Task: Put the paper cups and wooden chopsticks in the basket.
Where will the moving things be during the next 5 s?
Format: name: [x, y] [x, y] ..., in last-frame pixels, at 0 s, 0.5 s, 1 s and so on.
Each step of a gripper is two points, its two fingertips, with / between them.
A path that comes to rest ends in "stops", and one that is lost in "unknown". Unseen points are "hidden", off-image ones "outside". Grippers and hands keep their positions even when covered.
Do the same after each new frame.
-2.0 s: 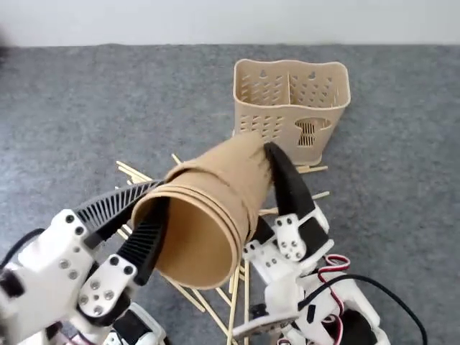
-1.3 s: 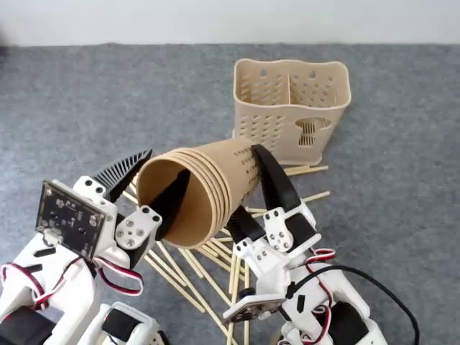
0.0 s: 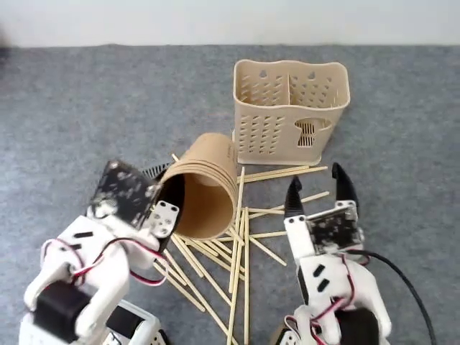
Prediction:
stack of brown paper cups: [206, 188] [215, 149] [264, 108] [309, 82] [320, 89] [325, 90] [329, 87] [333, 84] [334, 84] [336, 84] [329, 77]
brown paper cup: [208, 173] [218, 138] [264, 104] [307, 85] [316, 90] [318, 90] [320, 88] [321, 86] [321, 86] [322, 86] [320, 81]
left gripper: [172, 164]/[180, 175] [185, 125]/[193, 131] [234, 80]/[242, 84] [281, 55]/[289, 59] [296, 71]/[304, 75] [298, 58]/[315, 64] [298, 36]/[326, 44] [298, 14]/[338, 24] [241, 19]/[283, 28] [145, 5]/[194, 6] [81, 0]/[132, 0]
right gripper: [296, 176]/[336, 163] [307, 190]/[347, 182] [321, 203]/[359, 202] [325, 210]/[362, 209] [325, 211]/[362, 210] [327, 205]/[364, 203] [329, 197]/[367, 196] [331, 189]/[369, 188] [321, 170]/[332, 170] [329, 155]/[336, 155] [337, 112]/[344, 112]

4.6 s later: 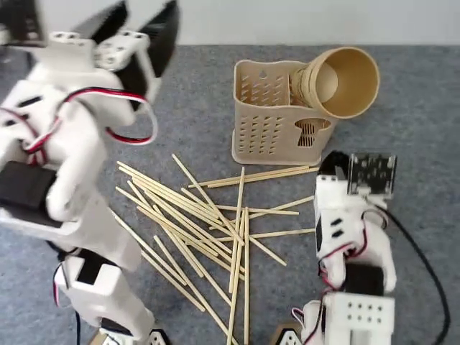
stack of brown paper cups: [336, 84] [327, 75] [285, 70] [285, 74] [282, 73] [282, 72] [282, 70] [290, 74] [303, 84] [312, 89] [312, 89]
brown paper cup: [323, 86] [320, 80] [300, 78] [299, 77] [295, 77] [293, 79] [291, 81] [295, 88] [303, 99] [308, 105] [308, 105]
left gripper: [124, 1]/[175, 0] [70, 0]/[121, 0] [60, 0]/[110, 0] [60, 0]/[110, 0] [16, 9]/[65, 0] [9, 13]/[53, 1] [3, 16]/[41, 2] [0, 22]/[38, 7] [0, 28]/[41, 13] [2, 39]/[45, 24] [6, 49]/[48, 33]
right gripper: [332, 152]/[339, 152] [338, 102]/[345, 102] [333, 87]/[340, 87] [329, 85]/[336, 85] [333, 51]/[341, 51] [320, 37]/[328, 37] [307, 23]/[316, 23] [307, 24]/[315, 23] [316, 33]/[324, 33] [321, 53]/[328, 52] [321, 67]/[328, 67]

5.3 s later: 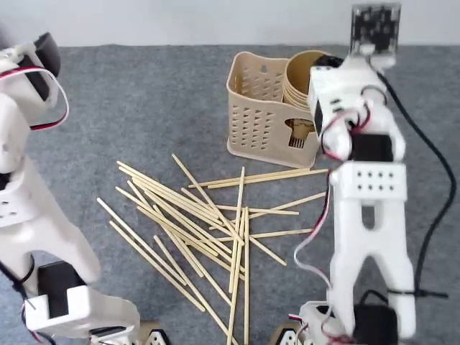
wooden chopstick: [237, 230] [237, 230] [237, 230] [237, 230] [237, 230] [237, 230] [237, 230] [237, 230] [237, 230] [242, 217] [247, 205]
wooden chopstick: [236, 278] [236, 278] [236, 278] [236, 278] [236, 278] [236, 278] [236, 278] [236, 278] [236, 278] [245, 272] [254, 265]
wooden chopstick: [247, 277] [247, 277] [247, 277] [247, 277] [247, 277] [247, 277] [247, 277] [247, 277] [247, 277] [254, 263] [261, 250]
wooden chopstick: [208, 199] [208, 199] [208, 199] [208, 199] [208, 199] [208, 199] [208, 199] [208, 199] [208, 199] [221, 196] [235, 192]
left gripper: [6, 49]/[48, 33] [13, 55]/[54, 41] [24, 85]/[65, 74] [36, 115]/[75, 108] [58, 158]/[95, 154] [81, 202]/[115, 199] [97, 221]/[128, 225] [102, 231]/[134, 236] stops
right gripper: [322, 57]/[329, 57] [321, 78]/[326, 78] [308, 119]/[314, 119] [295, 160]/[303, 159] [272, 182]/[282, 180] [249, 205]/[261, 201] [239, 214]/[263, 211] [229, 213]/[259, 206] [224, 234]/[251, 226] [234, 225]/[253, 219] [243, 216]/[255, 212]

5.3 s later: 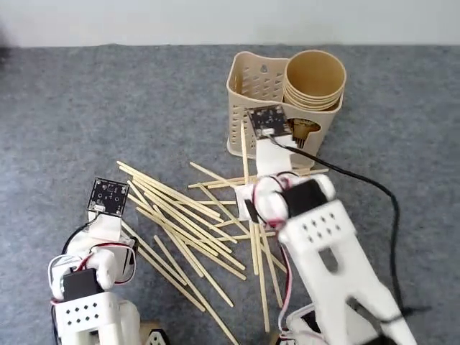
wooden chopstick: [249, 197] [262, 139] [275, 82] [282, 29] [280, 27] [278, 68] [272, 91] stops
wooden chopstick: [259, 262] [266, 197] [273, 132] [278, 63] [274, 50] [263, 73] [268, 93] stops
wooden chopstick: [265, 242] [255, 243] [244, 244] [238, 244] stops
wooden chopstick: [243, 190] [238, 200] [233, 210] [230, 216] stops
left gripper: [103, 234]/[134, 239] [103, 234]/[134, 239] [103, 234]/[134, 239] [103, 234]/[134, 239] [103, 234]/[134, 239] [103, 234]/[134, 239] [103, 234]/[134, 239] [93, 220]/[126, 222] [86, 207]/[120, 206] [96, 196]/[131, 192] [122, 188]/[155, 180]
right gripper: [249, 210]/[257, 208] [261, 147]/[271, 145] [274, 83]/[285, 83] [284, 23]/[297, 23] [280, 1]/[294, 1] [282, 11]/[308, 9] [293, 49]/[303, 49] [293, 137]/[302, 136] [295, 208]/[303, 207] [301, 212]/[308, 212] [300, 211]/[307, 211]

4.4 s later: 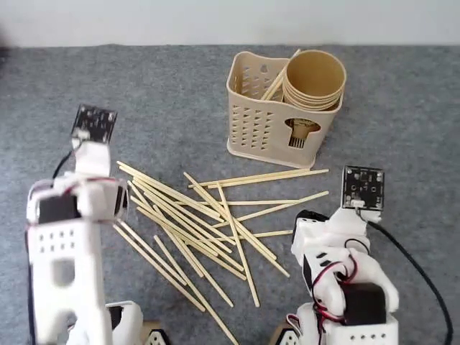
wooden chopstick: [238, 244] [238, 244] [234, 247] [230, 249] stops
wooden chopstick: [168, 189] [168, 189] [171, 205] [174, 221] [181, 228] [185, 224] [179, 224] stops
wooden chopstick: [171, 195] [171, 195] [164, 204] [158, 212] [158, 204] [165, 163] [183, 103] [224, 50] [247, 50] [258, 83] [275, 90]
wooden chopstick: [185, 210] [185, 210] [170, 217] [154, 224] [147, 220] [149, 206] stops
wooden chopstick: [183, 216] [183, 216] [170, 232] [157, 248] [158, 256] [171, 255] stops
wooden chopstick: [194, 231] [194, 231] [179, 233] [164, 234] [155, 235] stops
wooden chopstick: [167, 221] [167, 221] [158, 231] [150, 240] [144, 246] [144, 246] [144, 246] hidden [144, 246] stops
left gripper: [90, 198]/[125, 196] [121, 188]/[155, 180] [129, 185]/[153, 180] [137, 182]/[151, 180] [147, 164]/[155, 164] [154, 119]/[162, 118] [169, 58]/[178, 55] [210, 9]/[218, 7] [232, 1]/[247, 0] [197, 9]/[226, 7] [110, 22]/[138, 22]

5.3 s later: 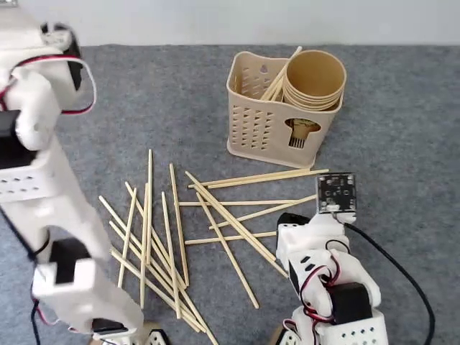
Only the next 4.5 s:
left gripper: [43, 26]/[67, 28] [62, 96]/[86, 97] [82, 166]/[106, 166] [95, 210]/[117, 210] [97, 214]/[117, 216] stops
right gripper: [282, 215]/[290, 214] [274, 217]/[283, 215] [265, 220]/[277, 215] [246, 221]/[261, 213] [217, 219]/[235, 209] [214, 219]/[228, 211] [211, 219]/[222, 213] [210, 221]/[222, 214] [203, 224]/[219, 214] [203, 223]/[218, 212]

